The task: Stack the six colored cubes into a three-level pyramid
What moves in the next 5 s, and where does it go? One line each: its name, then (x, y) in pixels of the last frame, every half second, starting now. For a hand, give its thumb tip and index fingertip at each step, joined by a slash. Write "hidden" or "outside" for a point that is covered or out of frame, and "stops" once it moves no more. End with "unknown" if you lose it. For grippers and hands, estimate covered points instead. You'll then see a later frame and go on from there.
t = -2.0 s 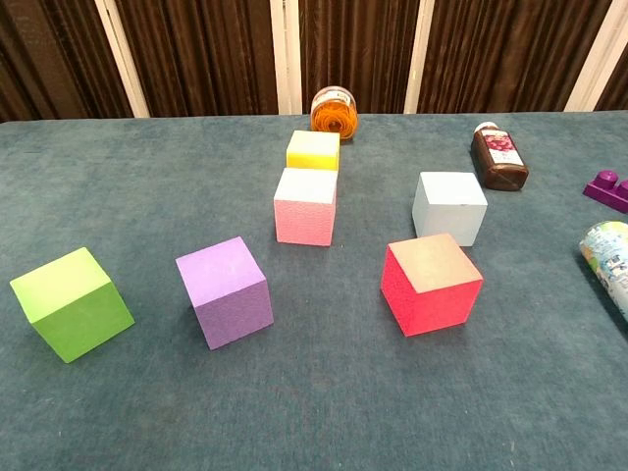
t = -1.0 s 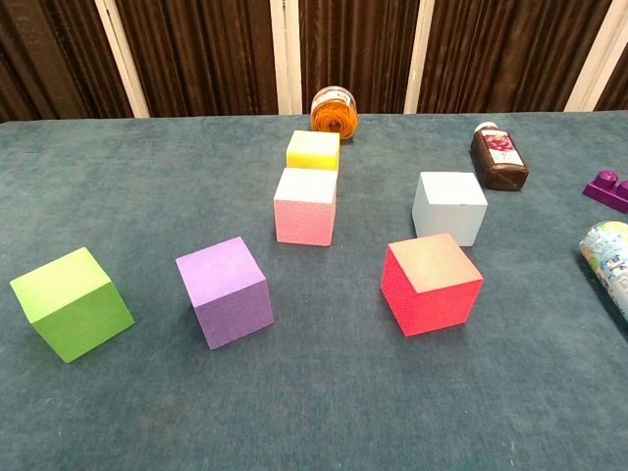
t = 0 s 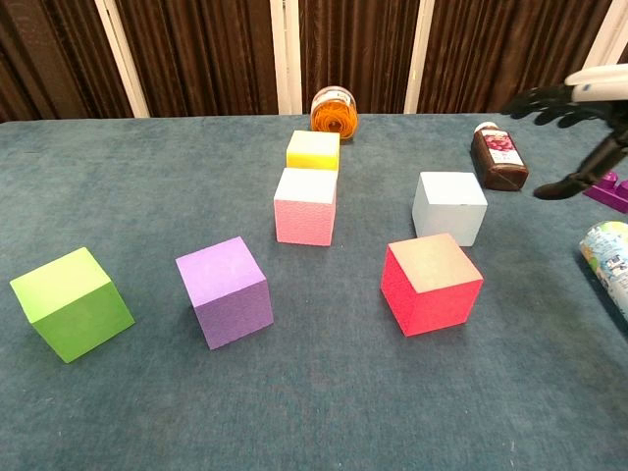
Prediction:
light blue cube: (448, 208) (448, 208) (448, 208) (448, 208) (448, 208) (445, 206) (425, 198) (399, 204) (379, 204) (367, 206) (365, 209)
right robot hand: (537, 193)/(501, 112) (472, 220)/(449, 147) (464, 216)/(444, 151) (456, 216)/(438, 163) (451, 216)/(435, 166) (443, 213)/(431, 170) (421, 203)/(411, 162) (391, 206)/(386, 167) (370, 205)/(368, 166) (358, 207)/(358, 168) (357, 209)/(356, 171)

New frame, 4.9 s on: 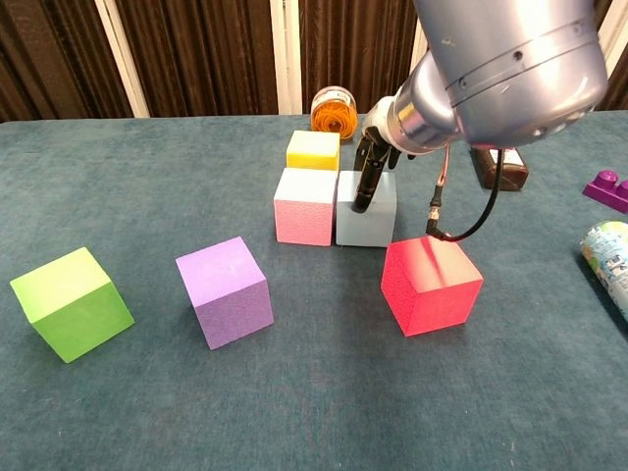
left robot hand: outside outside outside outside outside outside outside (99, 118)/(144, 48) (205, 157)/(237, 97) (266, 168)/(291, 112) (286, 163)/(305, 112)
right robot hand: (357, 209)/(356, 171) (354, 211)/(353, 173) (351, 211)/(351, 172) (354, 214)/(353, 159) (361, 191)/(355, 132) (552, 112)/(543, 27) outside outside outside outside outside

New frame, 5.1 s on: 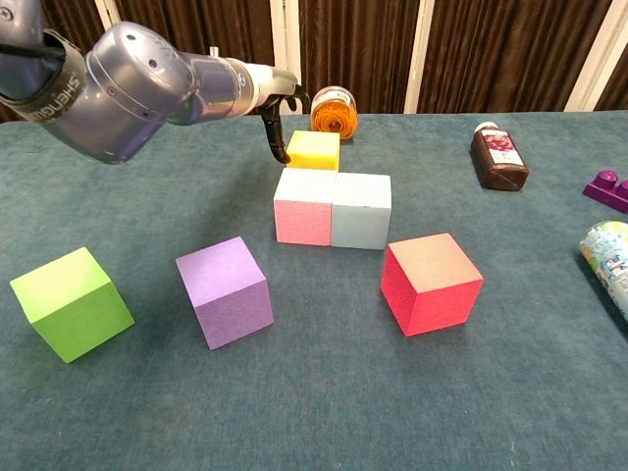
yellow cube: (313, 162) (313, 162) (313, 162) (313, 159) (307, 128) (268, 86) (163, 92) (191, 140) (206, 172) (218, 186) (239, 192)
left robot hand: (287, 161)/(306, 112) (300, 170)/(320, 120) (306, 168)/(322, 127) (310, 165)/(324, 127) (305, 132)/(321, 93) (260, 89)/(287, 43) (151, 96)/(185, 48) (182, 145)/(212, 103) (198, 176)/(224, 137) (211, 190)/(235, 151) (232, 196)/(256, 156)

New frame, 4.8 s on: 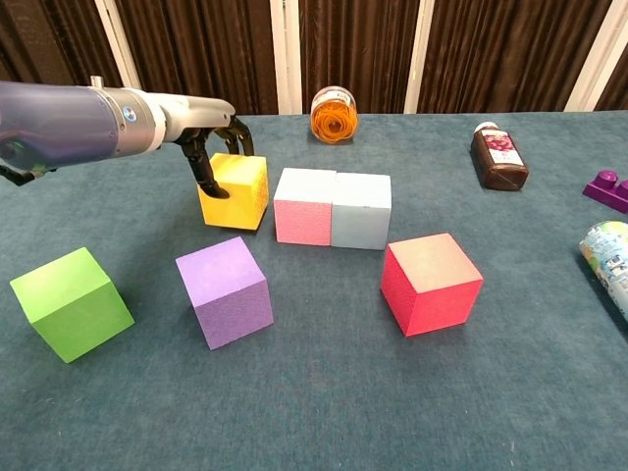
yellow cube: (234, 191) (246, 194) (249, 197) (251, 200) stops
left robot hand: (227, 195)/(250, 156) (240, 198)/(263, 157) (244, 202)/(267, 161) (246, 205)/(270, 164) (247, 207)/(271, 166) (249, 208)/(274, 166) (240, 203)/(271, 154) (225, 201)/(262, 139) (226, 208)/(265, 140) (240, 215)/(279, 147) (252, 217)/(290, 148)

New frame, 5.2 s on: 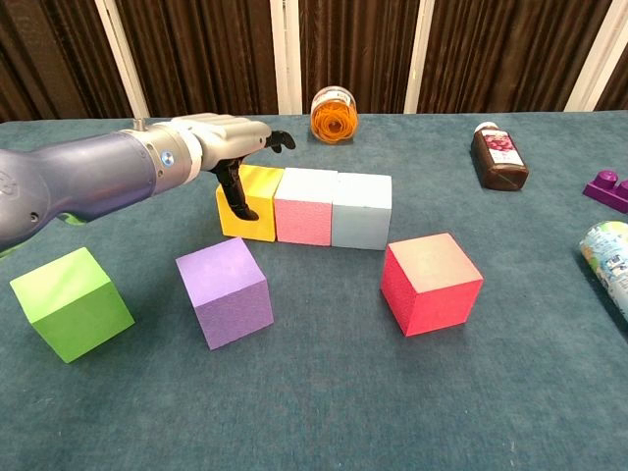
left robot hand: (256, 218)/(292, 147) (260, 218)/(295, 146) (260, 222)/(298, 150) (248, 203)/(289, 128) (167, 113)/(200, 14) outside outside outside outside outside outside
right robot hand: outside outside outside outside outside outside (555, 290)/(490, 184) (479, 287)/(420, 203) (453, 292)/(403, 229) (445, 292)/(404, 238) (446, 282)/(407, 228)

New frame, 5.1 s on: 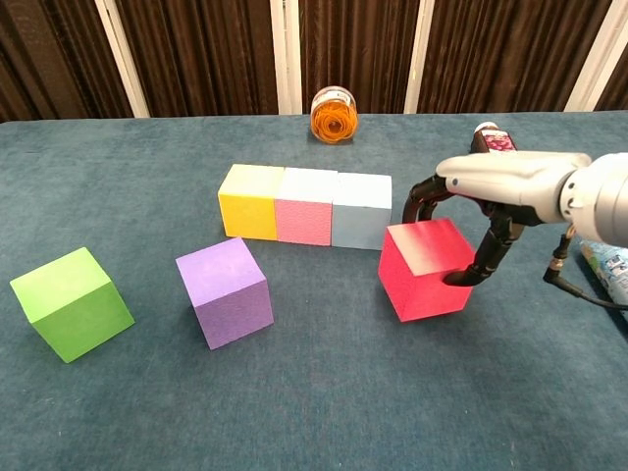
red cube: (429, 269) (451, 203) (424, 145) (361, 121) (339, 137) (341, 153) (339, 157) (337, 161) (334, 159) stops
right robot hand: (446, 280)/(407, 226) (469, 209)/(432, 153) (426, 139)/(409, 99) (362, 114)/(362, 76) (339, 133)/(339, 96) (341, 149)/(339, 112) (341, 154)/(339, 117) (337, 157)/(335, 120) (334, 157)/(332, 119) stops

